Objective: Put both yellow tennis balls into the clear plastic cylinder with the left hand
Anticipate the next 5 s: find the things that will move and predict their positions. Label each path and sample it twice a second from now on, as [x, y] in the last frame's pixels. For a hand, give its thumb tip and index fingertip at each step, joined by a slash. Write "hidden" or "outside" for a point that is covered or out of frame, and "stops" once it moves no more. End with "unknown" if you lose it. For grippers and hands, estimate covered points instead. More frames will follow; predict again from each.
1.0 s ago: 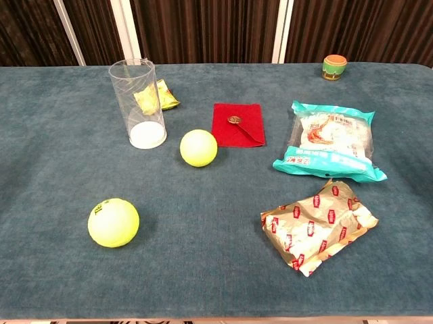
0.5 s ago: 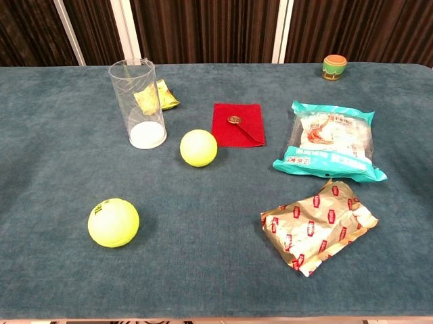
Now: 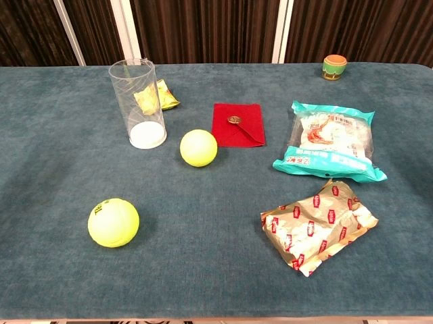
yellow tennis ball: [114, 223] [114, 223] [114, 223] [113, 222] [108, 217] [99, 139] [96, 32] [113, 31] [116, 56] [142, 120] [143, 126]
left robot hand: outside [13, 185]/[50, 109] [67, 252]/[140, 181] [84, 261]/[149, 203] [98, 248]/[139, 211] [102, 167]/[130, 136] [104, 60]/[129, 29] [120, 57]/[140, 28] [122, 81]/[140, 53] [126, 69]/[147, 32] [137, 61]/[164, 14]

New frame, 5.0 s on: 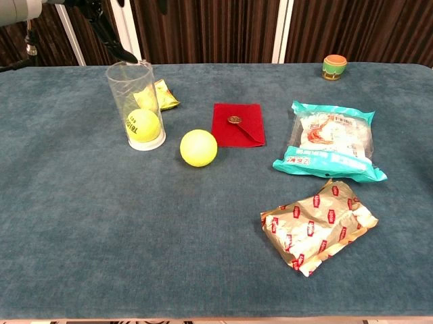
yellow tennis ball: [198, 148] [198, 148] [198, 148] [198, 148] [199, 145] [206, 125] [204, 48] [131, 14] [116, 39] [124, 63] [135, 97]
left robot hand: [137, 61]/[164, 14] [175, 109]/[212, 61] [183, 146]/[214, 107] [183, 167]/[212, 131] [195, 165]/[217, 136] [206, 144]/[224, 114] [207, 73]/[224, 37] [135, 36]/[153, 2] [119, 61]/[137, 27] [122, 79]/[141, 47] [118, 57]/[139, 12]

